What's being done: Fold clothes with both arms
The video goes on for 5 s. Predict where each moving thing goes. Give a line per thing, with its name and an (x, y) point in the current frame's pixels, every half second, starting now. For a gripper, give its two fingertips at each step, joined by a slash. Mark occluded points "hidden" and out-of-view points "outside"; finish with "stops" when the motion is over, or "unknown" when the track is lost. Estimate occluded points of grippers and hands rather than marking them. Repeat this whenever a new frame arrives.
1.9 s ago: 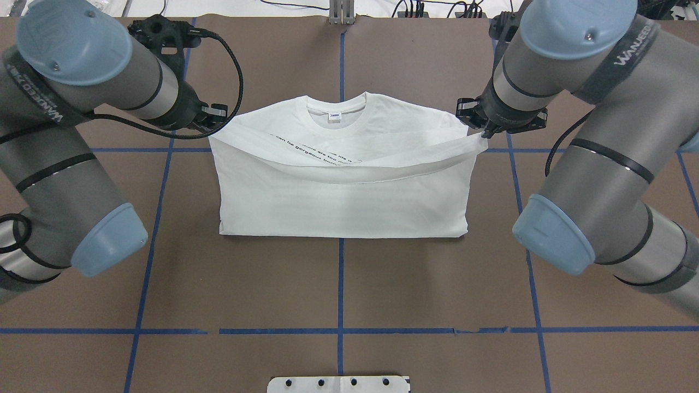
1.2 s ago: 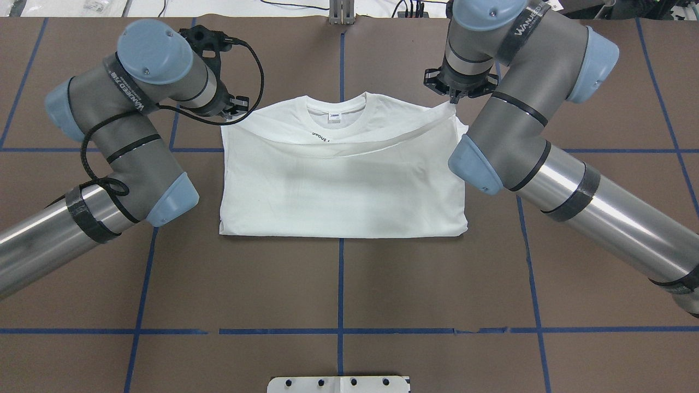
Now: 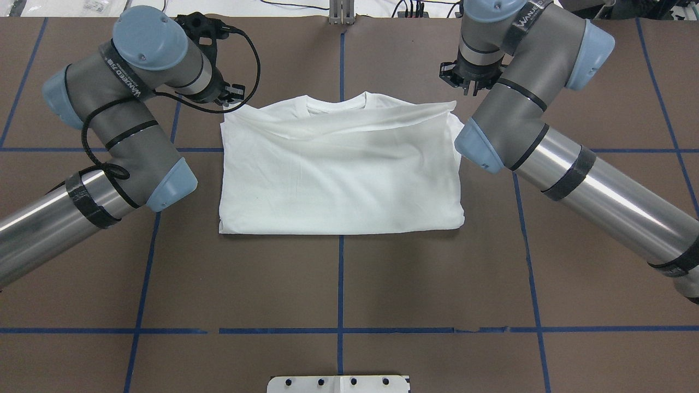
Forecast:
white T-shirt: (342, 167) (342, 167) (342, 167) (342, 167) (342, 167) (340, 168) (324, 171) (282, 168) (249, 149) (241, 140) (241, 140)
robot's left gripper: (216, 98)/(230, 100) (192, 106)/(231, 113) (207, 175)/(244, 176) (211, 200)/(247, 201) (222, 216)/(248, 218) (235, 220)/(243, 221) (214, 219)/(216, 219) (152, 154)/(154, 155) (146, 82)/(148, 82) (142, 64)/(158, 71) (125, 65)/(161, 79)
robot's right gripper: (461, 91)/(475, 92) (444, 86)/(487, 87) (440, 87)/(482, 88) (439, 87)/(481, 88) (440, 87)/(482, 88) (440, 87)/(482, 88) (439, 89)/(481, 90) (434, 92)/(476, 93) (425, 97)/(467, 98) (393, 107)/(433, 110) (327, 109)/(365, 113)

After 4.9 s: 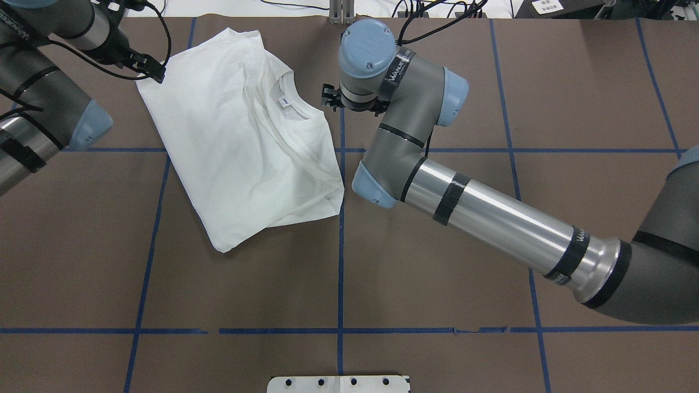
white T-shirt: (241, 140) (241, 140) (241, 140) (241, 140) (241, 140) (242, 140) (254, 137) (281, 144) (314, 164) (322, 180) (322, 180)
robot's right gripper: (336, 107)/(374, 112) (302, 119)/(338, 121) (305, 124)/(329, 124) (309, 128)/(328, 127) (311, 129)/(330, 128) (319, 129)/(324, 129) (328, 117)/(329, 117) (368, 129)/(369, 129) (388, 182)/(389, 182) (392, 210)/(397, 210) (365, 179)/(396, 177)

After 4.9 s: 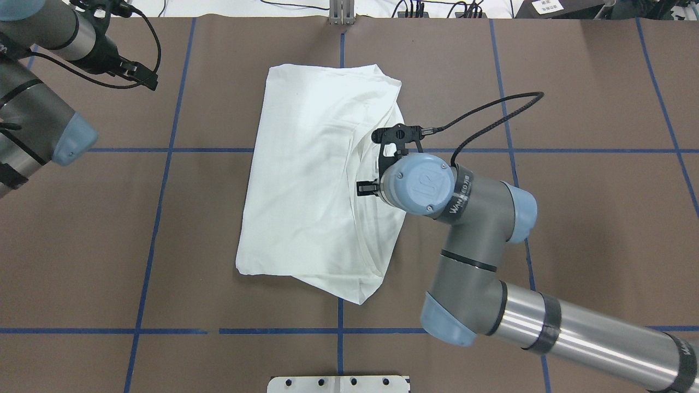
robot's left gripper: (118, 73)/(154, 86) (118, 73)/(155, 87) (119, 74)/(155, 88) (119, 76)/(155, 89) (118, 76)/(155, 89) (119, 76)/(155, 89) (119, 76)/(155, 89) (121, 75)/(158, 88) (138, 101)/(175, 108) (172, 140)/(210, 141) (187, 158)/(225, 158)
robot's right gripper: (372, 188)/(401, 186) (333, 145)/(373, 144) (331, 145)/(366, 143) (340, 160)/(367, 158) (354, 163)/(365, 162) (376, 163)/(377, 163) (393, 164)/(402, 163) (367, 168)/(406, 163) (369, 193)/(412, 195) (367, 213)/(412, 216) (358, 212)/(403, 217)

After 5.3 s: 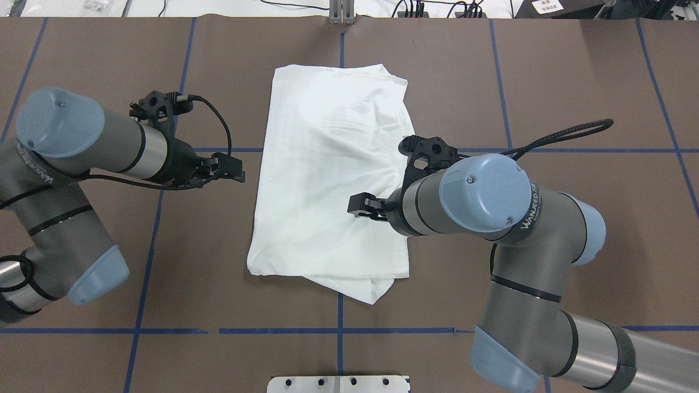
robot's left gripper: (204, 183)/(243, 178) (219, 230)/(256, 224) (229, 252)/(265, 247) (242, 255)/(269, 252) (248, 260)/(271, 258) (256, 262)/(270, 261) (264, 262)/(264, 262) stops
robot's right gripper: (358, 212)/(402, 223) (362, 215)/(405, 227) (366, 216)/(408, 229) (366, 216)/(408, 228) (366, 216)/(409, 228) (369, 218)/(412, 230) (377, 233)/(416, 254) (379, 259)/(409, 288) (371, 256)/(395, 285) (371, 262)/(394, 291) (373, 267)/(394, 293)

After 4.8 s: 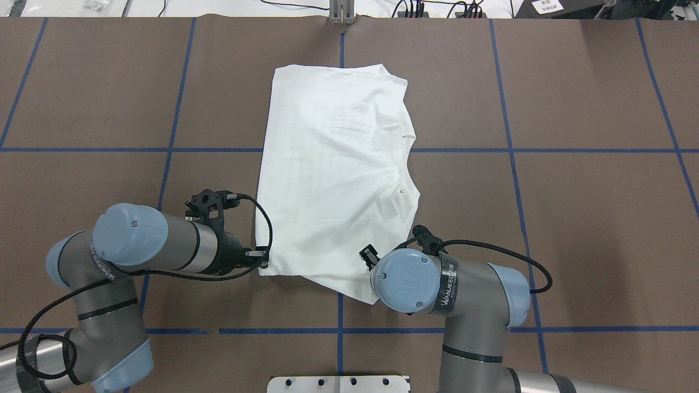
white T-shirt: (336, 179) (338, 181) (339, 183) (342, 193) (342, 229) (339, 231) (341, 211) (334, 204) (332, 196) stops
robot's left gripper: (265, 262)/(266, 262) (265, 262)/(266, 262) (265, 262)/(266, 262) (267, 264)/(267, 264) (257, 293)/(258, 293) (253, 291)/(254, 291) (258, 216)/(259, 216) (258, 171)/(259, 171) (265, 158)/(266, 158) (237, 138)/(262, 139) (195, 121)/(233, 128)
robot's right gripper: (372, 265)/(394, 292) (375, 271)/(389, 288) (380, 279)/(381, 280) (390, 285)/(391, 286) (410, 312)/(411, 314) (426, 283)/(428, 284) (407, 204)/(409, 205) (384, 162)/(385, 162) (377, 156)/(378, 157) (367, 145)/(385, 153) (332, 154)/(371, 166)

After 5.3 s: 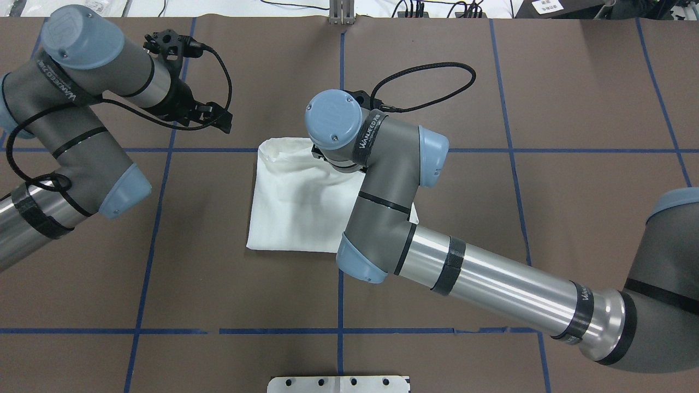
robot's left gripper: (191, 122)/(228, 129) (189, 123)/(227, 130) (187, 125)/(225, 131) (199, 136)/(237, 140) (234, 162)/(272, 163) (241, 159)/(279, 160) (243, 148)/(281, 149) (236, 127)/(274, 127) (205, 102)/(245, 108) (120, 72)/(164, 88) (6, 48)/(48, 73)
robot's right gripper: (334, 161)/(371, 172) (340, 164)/(377, 171) (368, 141)/(404, 143) (386, 106)/(425, 105) (396, 93)/(437, 93) (399, 94)/(440, 95) (400, 95)/(441, 96) (401, 95)/(442, 96) (431, 87)/(472, 86) (511, 72)/(554, 62) (600, 84)/(641, 72)

